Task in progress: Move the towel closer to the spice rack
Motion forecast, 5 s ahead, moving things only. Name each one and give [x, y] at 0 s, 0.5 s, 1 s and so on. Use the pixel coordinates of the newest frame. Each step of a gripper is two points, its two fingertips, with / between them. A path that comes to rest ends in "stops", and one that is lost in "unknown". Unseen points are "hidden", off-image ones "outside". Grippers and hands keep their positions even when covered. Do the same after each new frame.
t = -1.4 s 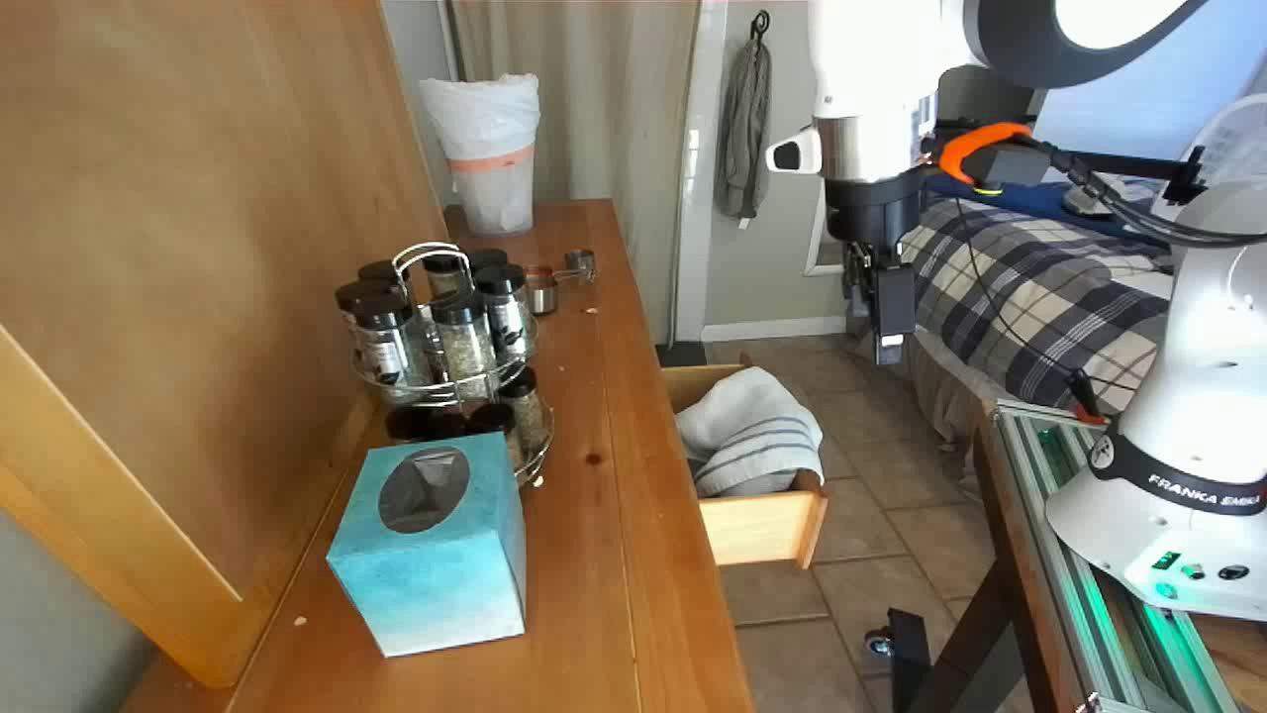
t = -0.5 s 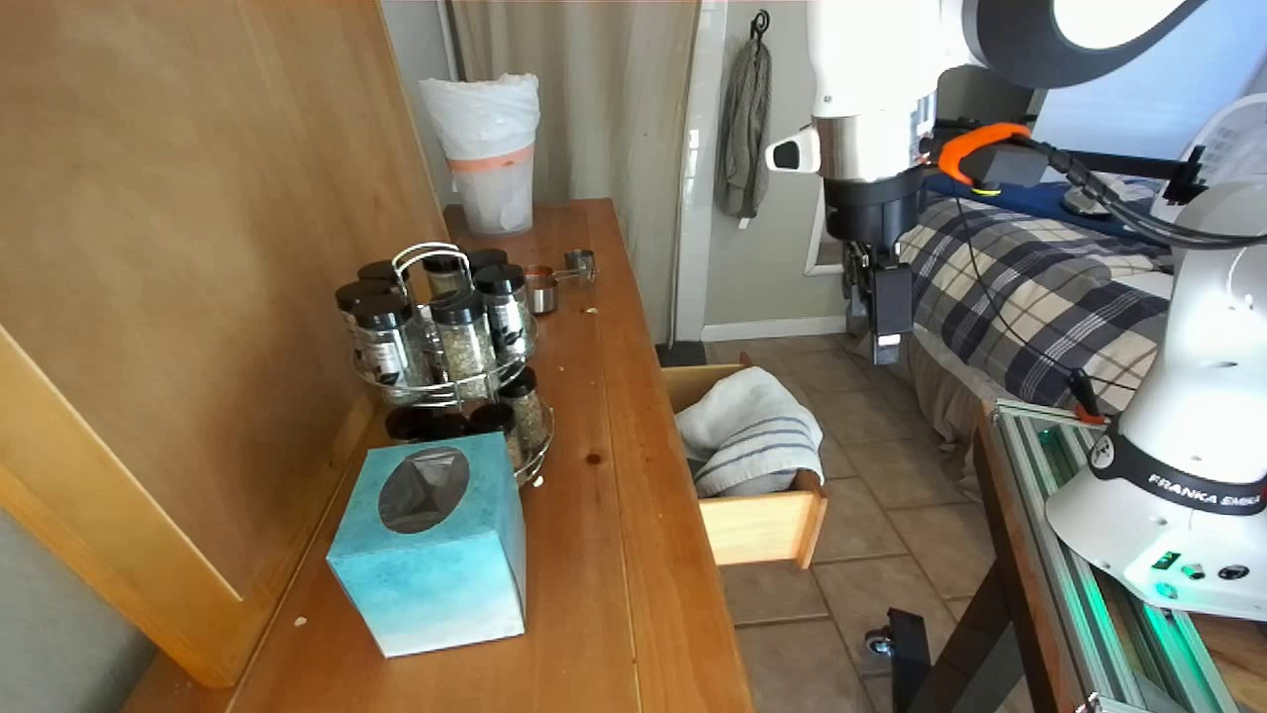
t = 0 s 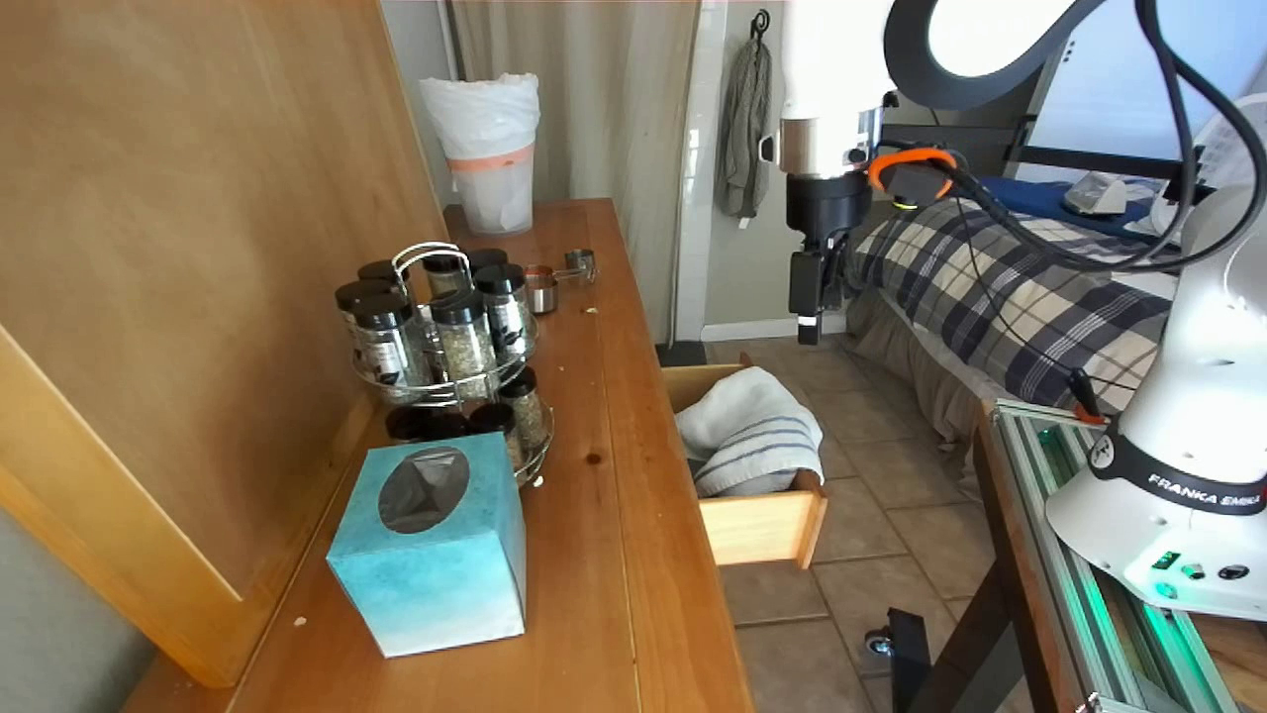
gripper: [830, 309]/[811, 342] [814, 323]/[771, 342] [822, 365]/[768, 376] [823, 368]/[768, 380] [829, 373]/[775, 384] [840, 385]/[788, 397] [824, 392]/[774, 402] [814, 403]/[764, 411] [803, 413]/[761, 421] [788, 421]/[769, 425] [788, 422]/[771, 425]

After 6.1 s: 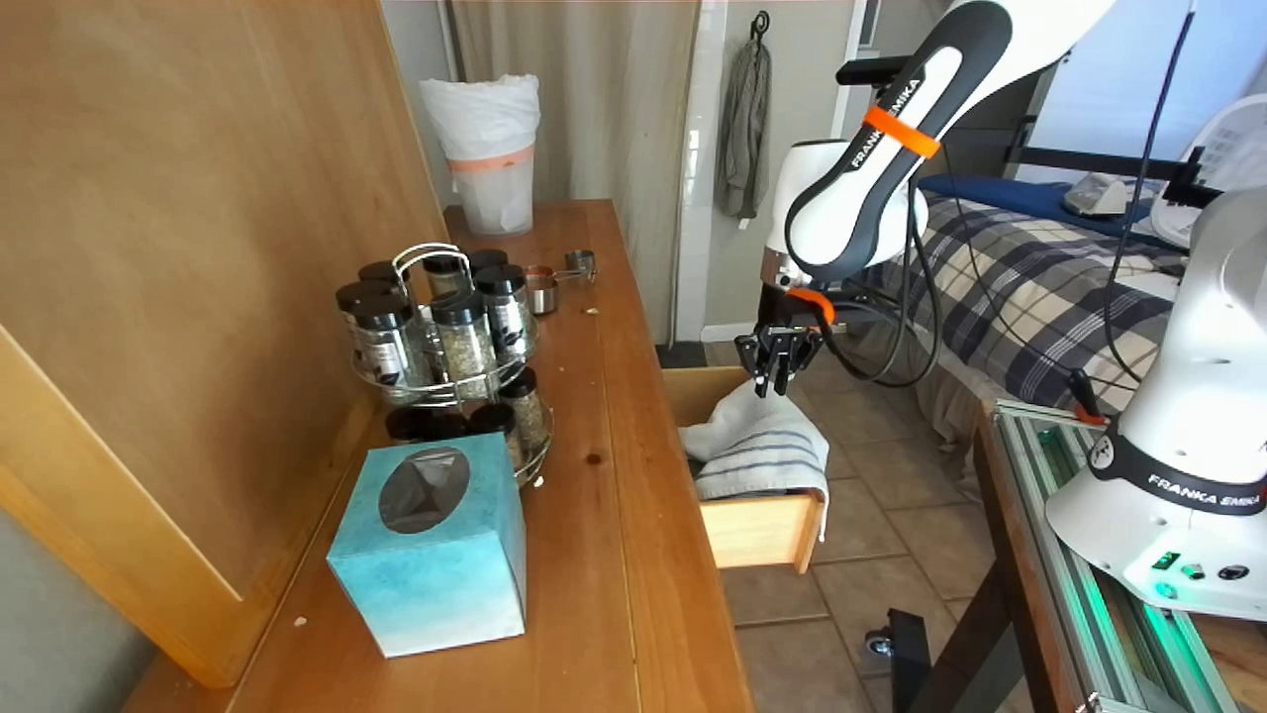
white towel with blue stripes: [758, 444] [757, 444] [757, 444] [756, 444] [756, 445] [756, 446] [758, 446] [758, 440] [735, 413] [698, 357] [667, 296]
gripper: [778, 394]/[761, 396] [768, 370]/[750, 371] [784, 385]/[762, 387] [800, 399]/[761, 403] [796, 415]/[767, 419] [786, 421]/[777, 422] [783, 422]/[776, 423] [772, 412]/[765, 413] [747, 381]/[741, 382] [707, 314]/[701, 314] [689, 246]/[683, 244]

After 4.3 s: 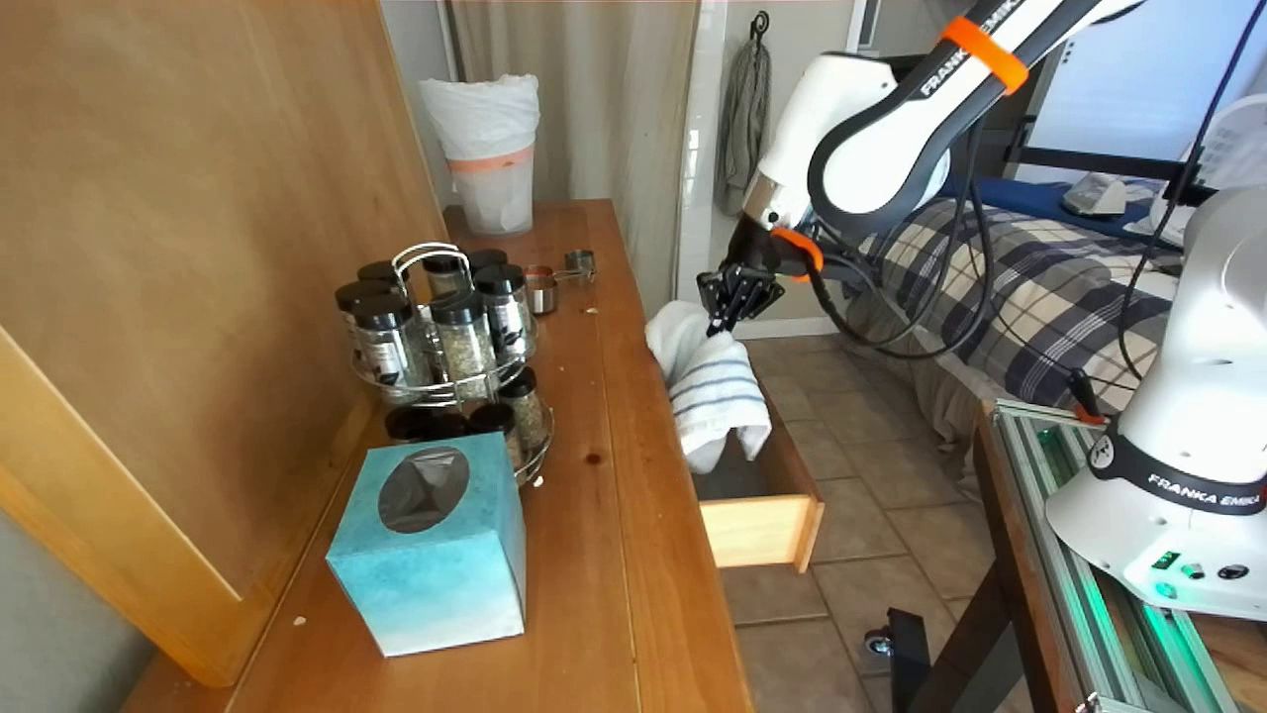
white towel with blue stripes: [707, 382] [681, 306] [638, 282] [594, 261] [563, 250] [559, 232] [582, 271] [574, 316] [569, 337] stops
gripper: [719, 340]/[713, 340] [689, 257]/[683, 256] [689, 246]/[683, 245] [641, 211]/[634, 209] [575, 209]/[569, 206] [578, 176]/[571, 171] [612, 214]/[606, 209] [590, 289]/[585, 287] [553, 333]/[545, 330] [563, 325]/[529, 324] [600, 251]/[555, 257]

